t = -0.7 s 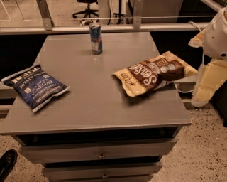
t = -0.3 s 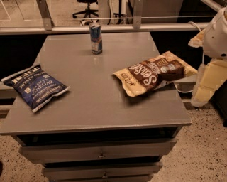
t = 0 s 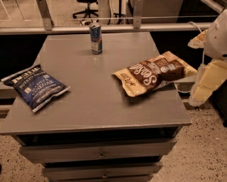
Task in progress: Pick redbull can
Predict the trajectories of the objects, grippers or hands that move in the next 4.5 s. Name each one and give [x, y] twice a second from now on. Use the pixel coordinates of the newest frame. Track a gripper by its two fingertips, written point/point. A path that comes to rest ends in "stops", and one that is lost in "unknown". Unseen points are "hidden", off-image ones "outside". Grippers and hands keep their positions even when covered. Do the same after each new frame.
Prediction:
blue and silver Red Bull can: [96, 38] [96, 38] [96, 38] [96, 38] [96, 38] [96, 38] [96, 38] [96, 38] [98, 37] [100, 34]
robot gripper with yellow fingers: [194, 104]/[189, 45] [162, 81]/[165, 34] [133, 67]/[142, 27] [126, 65]/[138, 27] [115, 60]/[131, 27] [102, 53]/[121, 25] [92, 48]/[113, 25] [88, 44]/[106, 26] [92, 39]/[100, 31] [94, 36]/[102, 28]

